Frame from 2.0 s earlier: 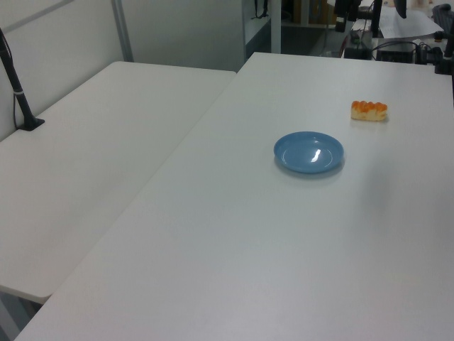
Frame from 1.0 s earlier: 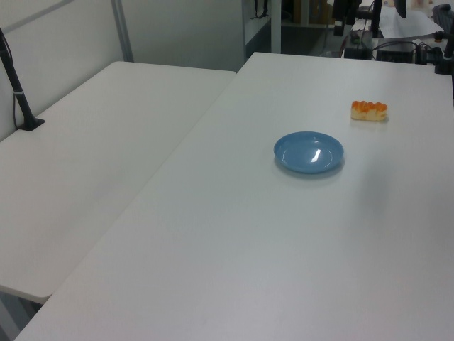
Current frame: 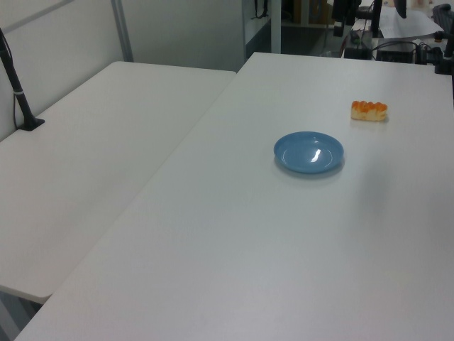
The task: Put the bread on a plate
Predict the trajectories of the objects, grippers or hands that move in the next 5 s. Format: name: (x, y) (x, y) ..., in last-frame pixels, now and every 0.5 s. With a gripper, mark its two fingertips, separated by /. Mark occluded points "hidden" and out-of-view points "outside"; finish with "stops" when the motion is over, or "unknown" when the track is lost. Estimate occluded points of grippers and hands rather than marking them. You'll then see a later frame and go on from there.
gripper: (349, 26)/(338, 37) (349, 26)/(338, 37) (349, 26)/(338, 37) (358, 22)/(345, 32) (384, 5)/(375, 14) (393, 7)/(388, 17) (387, 55)/(384, 66) (383, 79)/(381, 90) (374, 92)/(373, 103) (367, 105)/(366, 117) (371, 97)/(369, 110)

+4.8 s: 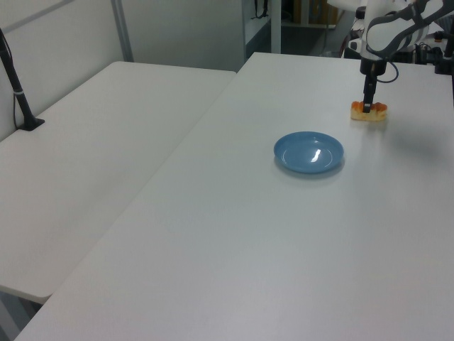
orange-topped bread roll: (369, 111) (369, 111) (368, 112) (361, 110) (334, 123) (313, 136) (312, 144) stops
gripper: (369, 100)/(367, 112) (374, 100)/(372, 112) (374, 108)/(372, 117) (366, 108)/(363, 114) (325, 114)/(321, 121) (321, 135)/(316, 141) (321, 139)/(312, 148) (318, 125)/(305, 138) (351, 43)/(337, 54) (370, 7)/(356, 16) (346, 16)/(330, 25)

